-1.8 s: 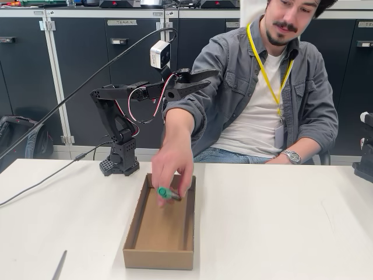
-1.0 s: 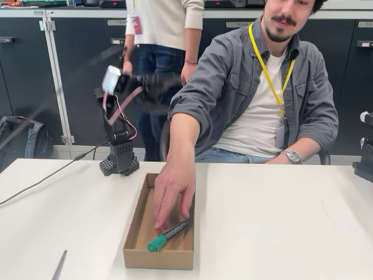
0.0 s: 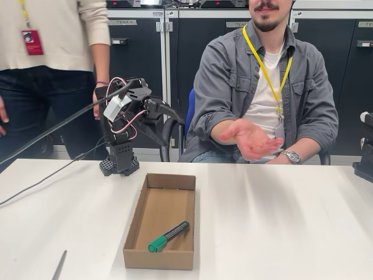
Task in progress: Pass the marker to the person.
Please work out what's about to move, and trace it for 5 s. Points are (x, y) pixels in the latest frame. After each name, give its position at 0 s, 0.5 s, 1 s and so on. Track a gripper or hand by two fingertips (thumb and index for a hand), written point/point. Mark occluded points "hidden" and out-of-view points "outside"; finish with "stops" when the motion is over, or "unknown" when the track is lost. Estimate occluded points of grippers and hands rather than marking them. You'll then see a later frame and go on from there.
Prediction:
green-capped marker: (167, 236) (167, 236) (167, 236) (167, 236) (167, 236) (167, 236) (168, 237) (155, 237) (143, 232) (140, 230) (140, 230)
hand on the left: (220, 138)/(274, 148) (212, 148)/(260, 159) (212, 149)/(256, 162) (214, 151)/(258, 164) (214, 153)/(258, 167) (214, 154)/(259, 168) (215, 155)/(259, 168) stops
gripper: (171, 146)/(189, 123) (154, 178)/(169, 175) (150, 202)/(168, 194) (154, 208)/(169, 212) (153, 216)/(168, 220) (163, 227)/(186, 222) (176, 228)/(192, 229) (174, 230)/(188, 232) (171, 224)/(181, 235) (149, 228)/(137, 243) (135, 239)/(121, 247)

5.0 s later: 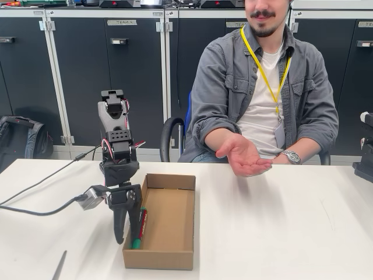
green-capped marker: (140, 230) (140, 230) (140, 230) (140, 230) (140, 230) (139, 230) (139, 230) (139, 230) (139, 230) (140, 230) (159, 230)
hand on the left: (217, 155)/(261, 170) (217, 155)/(261, 170) (216, 155)/(261, 170) (216, 155)/(261, 170) (217, 156)/(261, 170) (218, 156)/(262, 171) (218, 157)/(262, 172) (218, 157)/(262, 172) (217, 157)/(260, 172) (214, 156)/(256, 172) (212, 156)/(253, 171)
gripper: (135, 239)/(121, 247) (153, 235)/(150, 239) (151, 228)/(134, 242) (149, 218)/(130, 236) (147, 221)/(126, 237) (139, 227)/(115, 241) (142, 232)/(125, 246) (142, 232)/(128, 245) (141, 226)/(122, 242) (144, 227)/(136, 234) (145, 226)/(129, 243)

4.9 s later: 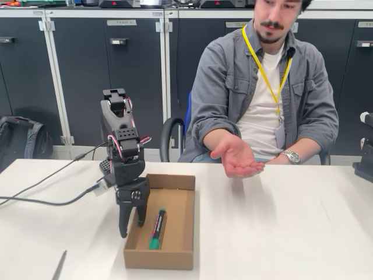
green-capped marker: (158, 230) (162, 230) (167, 230) (170, 230) (170, 230) (170, 230) (170, 230) (170, 230) (169, 231) (167, 234) (169, 232)
hand on the left: (212, 156)/(252, 171) (212, 155)/(253, 171) (213, 155)/(254, 171) (214, 154)/(255, 170) (214, 154)/(256, 170) (214, 154)/(255, 170) (212, 154)/(253, 170) (210, 154)/(248, 170) (215, 160)/(242, 169) (201, 170)/(207, 175) (192, 169)/(188, 175)
gripper: (144, 226)/(128, 240) (148, 227)/(136, 244) (165, 229)/(169, 229) (159, 227)/(149, 241) (165, 227)/(183, 228) (162, 222)/(189, 220) (178, 207)/(190, 213) (182, 209)/(189, 223) (173, 214)/(162, 232) (165, 220)/(151, 233) (157, 223)/(154, 226)

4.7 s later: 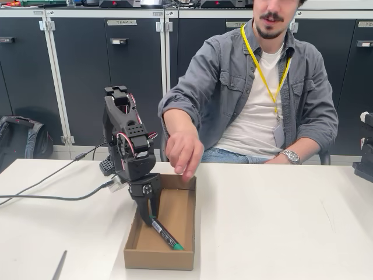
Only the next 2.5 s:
green-capped marker: (167, 235) (171, 229) (176, 224) (179, 219) (178, 216) (176, 213)
hand on the left: (189, 174)/(186, 180) (194, 166)/(190, 172) (198, 159)/(194, 165) (205, 152)/(201, 158) (222, 146)/(218, 157) (240, 141)/(235, 155)
gripper: (159, 223)/(155, 226) (158, 224)/(155, 226) (159, 227)/(160, 228) (172, 208)/(172, 208) (158, 216)/(164, 207) (148, 209)/(137, 224)

